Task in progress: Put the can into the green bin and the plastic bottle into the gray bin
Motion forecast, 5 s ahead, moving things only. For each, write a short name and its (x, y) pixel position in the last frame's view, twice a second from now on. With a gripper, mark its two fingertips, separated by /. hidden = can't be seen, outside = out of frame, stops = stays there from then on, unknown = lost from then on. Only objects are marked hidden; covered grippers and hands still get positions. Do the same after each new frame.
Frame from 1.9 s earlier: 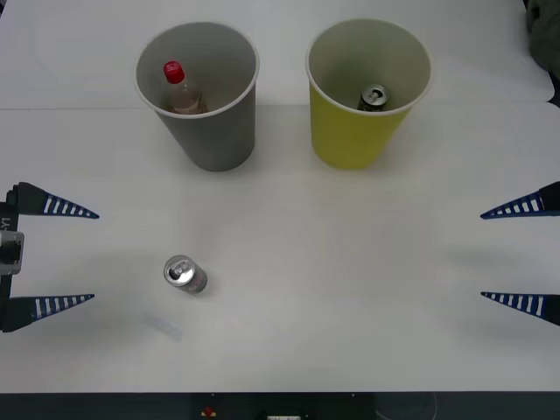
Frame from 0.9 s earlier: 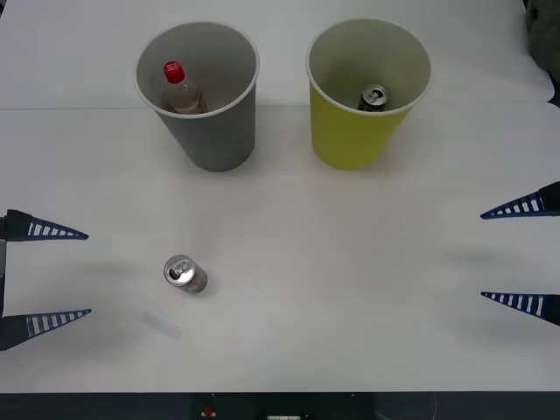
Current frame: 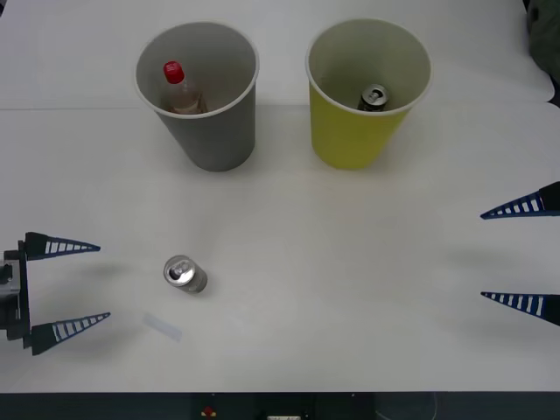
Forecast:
black drink can with green markings: (185, 274) (185, 274) (185, 274) (185, 274) (185, 274) (186, 274) (189, 272) (197, 268) (210, 256) (229, 231) (248, 207)
robot's left gripper: (110, 310)/(101, 250) (135, 309)/(122, 253) (165, 307)/(150, 254) (191, 302)/(175, 251) (212, 296)/(193, 247) (211, 284)/(200, 256) (206, 273)/(205, 269) (216, 267)/(215, 264) (231, 255)/(230, 252) (247, 236)/(245, 233) (265, 211)/(262, 209)

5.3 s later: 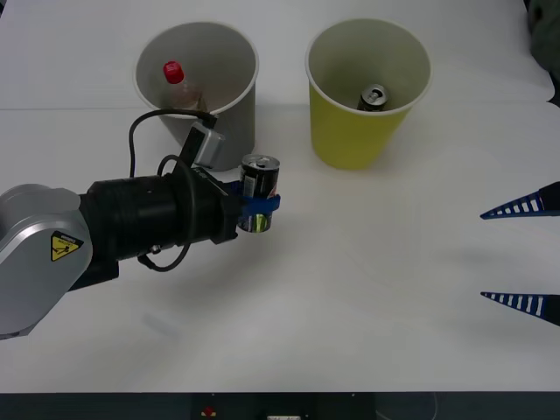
black drink can with green markings: (258, 193) (281, 127) (305, 61) (332, 37) (360, 18) (367, 34) (367, 42) hidden hidden hidden hidden
robot's left gripper: (279, 191)/(276, 189) (297, 141)/(294, 139) (324, 65)/(320, 63) (362, 18)/(358, 17) (379, 21)/(375, 20) (381, 40)/(377, 38) (402, 57)/(363, 30) (396, 62)/(352, 23) (348, 104)/(312, 53) (256, 172)/(239, 108) (176, 228)/(171, 157)

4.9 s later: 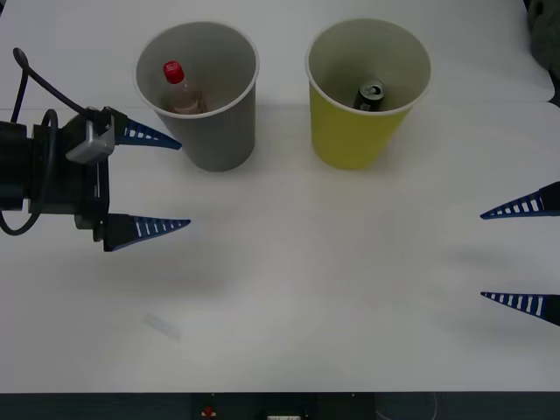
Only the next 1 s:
robot's left gripper: (185, 222)/(178, 152) (131, 269)/(129, 198) (97, 290)/(100, 219)

